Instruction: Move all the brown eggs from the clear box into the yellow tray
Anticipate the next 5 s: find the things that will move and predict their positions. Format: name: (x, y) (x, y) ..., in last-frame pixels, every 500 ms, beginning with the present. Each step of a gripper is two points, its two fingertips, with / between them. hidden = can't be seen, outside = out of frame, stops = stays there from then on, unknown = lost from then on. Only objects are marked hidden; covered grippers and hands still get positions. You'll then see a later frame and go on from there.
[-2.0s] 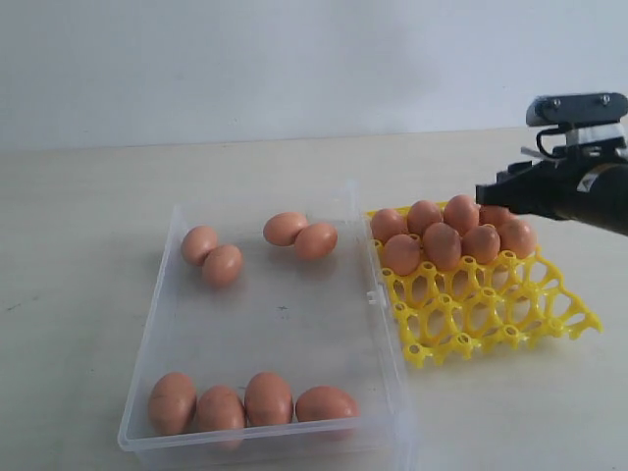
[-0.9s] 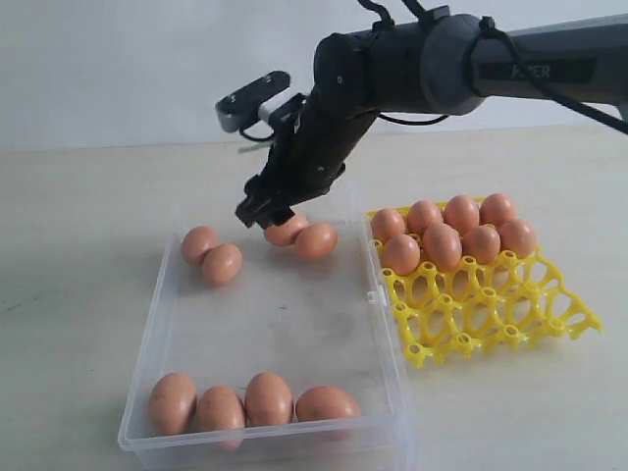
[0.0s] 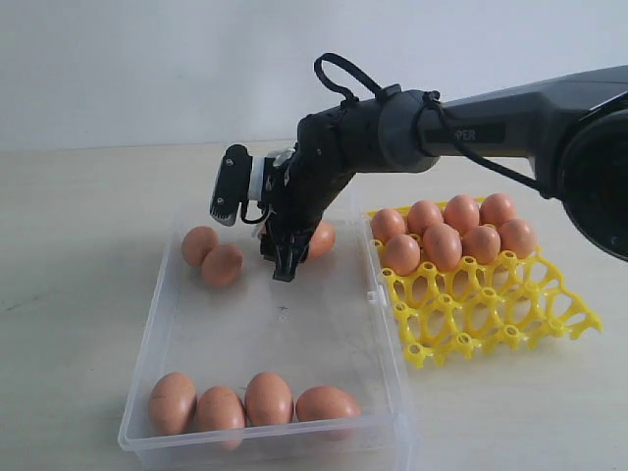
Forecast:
brown egg: (315, 239) (310, 240) (374, 231) (423, 226) (419, 264) (415, 277) (411, 282) stops
brown egg: (281, 230) (269, 233) (261, 245) (256, 252) (256, 252) (256, 252) (256, 252) (256, 252) (272, 237) (312, 199) (364, 178)
robot's right gripper: (275, 259)/(283, 214) (270, 253)/(280, 219) (354, 212)/(393, 196) (399, 241)/(440, 236) (394, 273)/(433, 273) (407, 242)/(431, 242) (298, 159)/(304, 158) (221, 226)/(270, 219) (238, 253)/(281, 242) (231, 186)/(270, 177) (357, 195)/(399, 180)

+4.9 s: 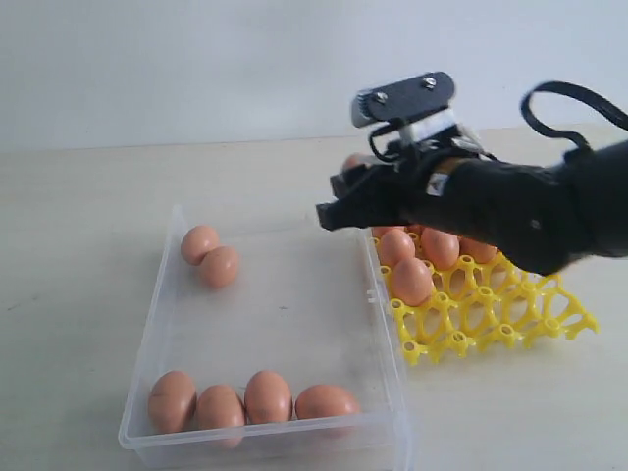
brown egg: (358, 173) (400, 212) (442, 252) (453, 271) (455, 277) stops
brown egg: (219, 267) (219, 267) (219, 267) (217, 267) (216, 267) (217, 267) (261, 216) (407, 217) (487, 222) (495, 245) (508, 240)
robot's right gripper: (333, 185)/(374, 171) (451, 238)/(497, 238) (433, 236)/(475, 238) (415, 250)/(466, 250) (253, 201)/(269, 201) (190, 262)/(242, 262) (226, 196)/(269, 186) (402, 222)/(447, 205) (468, 246)/(513, 223) (478, 271)/(520, 245) (490, 262)/(534, 233)

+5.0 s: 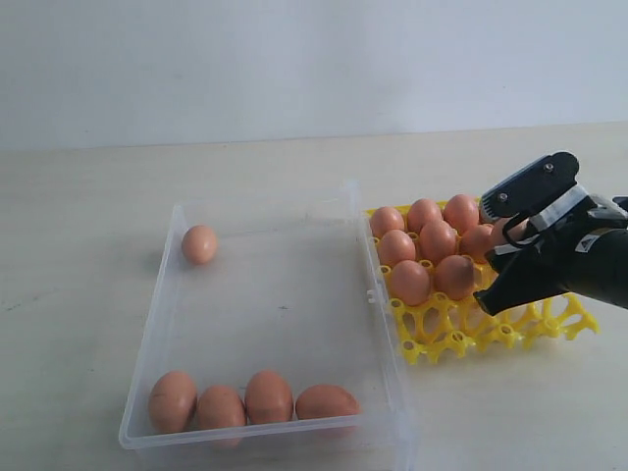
brown egg: (508, 237) (498, 272) (498, 272) (498, 272) hidden (498, 272) stops
brown egg: (199, 245) (199, 245) (199, 245) (199, 245) (202, 243) (214, 217) (332, 163) (486, 185) (538, 225) (541, 235) (542, 243)
robot's right gripper: (491, 262)/(533, 234) (501, 161)/(507, 157) (244, 187)/(287, 184) (194, 228)/(242, 229) (181, 241)/(228, 240) (189, 239)/(226, 238) (279, 143)/(319, 132) (496, 196)/(546, 200) (527, 237)/(575, 243) (510, 241)/(555, 246) (523, 243)/(569, 251)

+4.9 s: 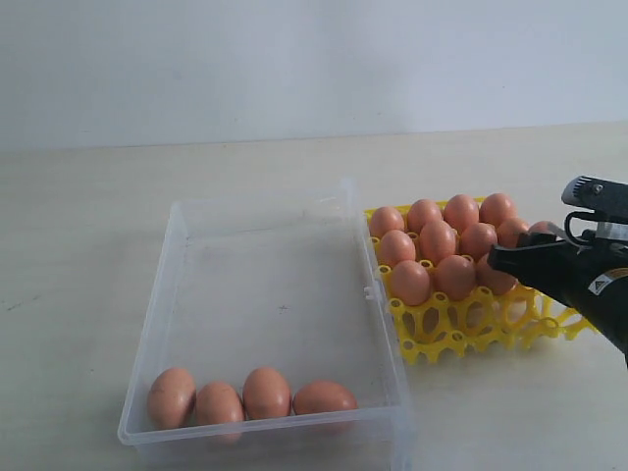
brown egg: (543, 240) (540, 254) (538, 262) (538, 262) (538, 262) (538, 262) hidden hidden hidden (538, 262) (538, 262)
brown egg: (266, 394) (266, 394) (266, 394) (266, 394) (274, 399) (279, 402) (315, 344) (361, 271) (399, 241) (426, 275) (424, 288)
brown egg: (324, 404) (324, 404) (324, 404) (324, 404) (331, 398) (334, 392) (314, 397) (290, 405) (272, 405) (264, 394) (256, 393)
robot's right gripper: (522, 243)/(568, 250) (514, 239)/(579, 248) (526, 127)/(529, 126) (331, 260)/(341, 253) (245, 396)/(293, 353) (242, 409)/(289, 366) (252, 413)/(291, 379) (273, 225)/(314, 205) (394, 253)/(438, 242) (403, 278)/(447, 268) (387, 281)/(436, 268)

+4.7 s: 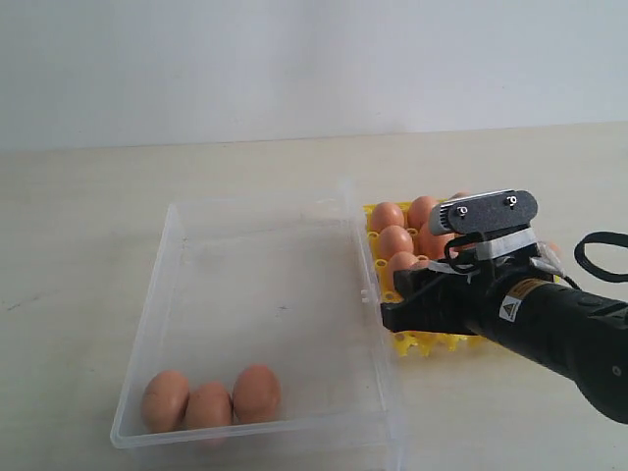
brown egg: (425, 281) (424, 293) (423, 306) (423, 314) stops
brown egg: (256, 393) (256, 393) (257, 393) (263, 392) (252, 328) (395, 246) (441, 255) (464, 265) (458, 282) (471, 309) (471, 309)
robot's right gripper: (396, 281)/(439, 270) (384, 235)/(430, 223) (242, 338)/(291, 316) (233, 397)/(276, 366) (219, 343)/(258, 315) (366, 261)/(407, 243) (443, 255)/(488, 244) (437, 270)/(481, 259) (432, 270)/(485, 260) (297, 230)/(346, 216) (175, 402)/(230, 375)

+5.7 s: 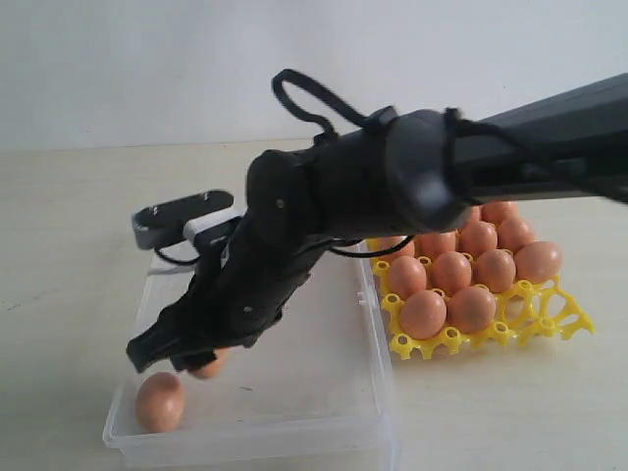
brown egg: (207, 354) hidden (503, 246) (521, 273) (520, 294) (514, 307) stops
brown egg: (160, 402) (160, 402) (160, 402) (160, 402) (160, 402) (160, 402) (163, 398) (168, 391) hidden hidden hidden
robot's right gripper: (175, 370)/(224, 343) (345, 248)/(388, 223) (497, 252)/(552, 239) (487, 284)/(539, 269) (445, 221)/(496, 201) (165, 352)/(223, 325) (122, 399)/(183, 372) (141, 413)/(188, 389) (202, 325)/(242, 296) (479, 272)/(523, 245) (571, 303)/(616, 275)

